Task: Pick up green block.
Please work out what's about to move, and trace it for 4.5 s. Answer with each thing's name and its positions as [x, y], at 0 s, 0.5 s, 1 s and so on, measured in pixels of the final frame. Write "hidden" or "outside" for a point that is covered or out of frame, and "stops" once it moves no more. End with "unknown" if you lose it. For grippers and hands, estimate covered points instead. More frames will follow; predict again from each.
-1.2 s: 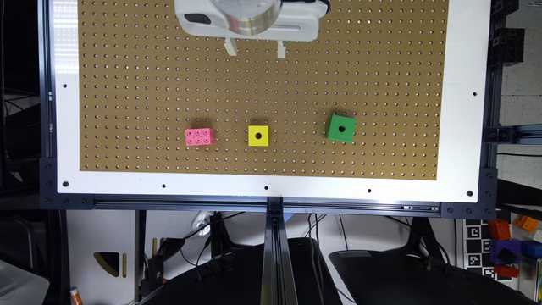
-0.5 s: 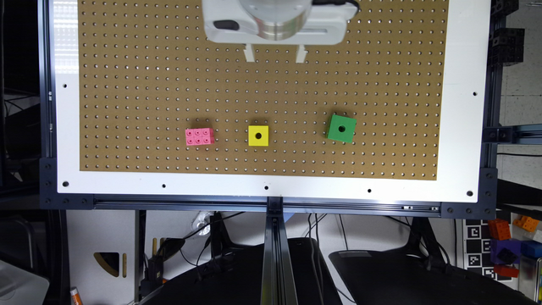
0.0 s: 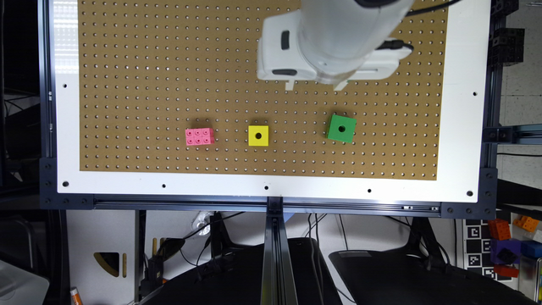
gripper: [313, 84] [352, 106] [361, 118] [355, 121] [345, 124] [346, 129] [342, 131] stops

